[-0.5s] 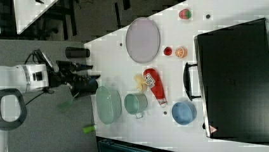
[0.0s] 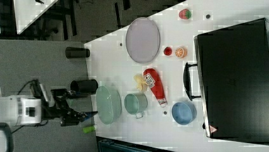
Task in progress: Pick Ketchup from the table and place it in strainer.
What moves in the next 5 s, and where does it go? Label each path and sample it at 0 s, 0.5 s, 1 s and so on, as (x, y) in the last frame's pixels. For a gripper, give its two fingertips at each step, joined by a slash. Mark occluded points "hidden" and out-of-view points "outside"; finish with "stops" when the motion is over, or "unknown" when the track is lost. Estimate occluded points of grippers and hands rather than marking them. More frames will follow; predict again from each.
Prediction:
red ketchup bottle: (155, 86) (155, 86) (155, 86) (155, 86) (155, 86) (154, 86) (151, 86) (139, 89) (120, 95) (102, 101) (97, 104)
black robot gripper: (89, 94)/(98, 112) (110, 91)/(117, 101) (132, 88)/(137, 91) (144, 83)/(149, 84) (153, 83)/(158, 84) (157, 85)/(161, 86) (155, 85)/(159, 86) (143, 89)/(147, 90) (124, 96)/(128, 97) (105, 103)/(110, 103) (99, 106)/(103, 106)

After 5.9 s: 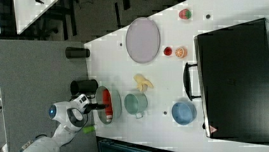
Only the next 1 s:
black robot gripper: (105, 105)/(109, 106) (90, 96)/(95, 101) (75, 87)/(81, 96)

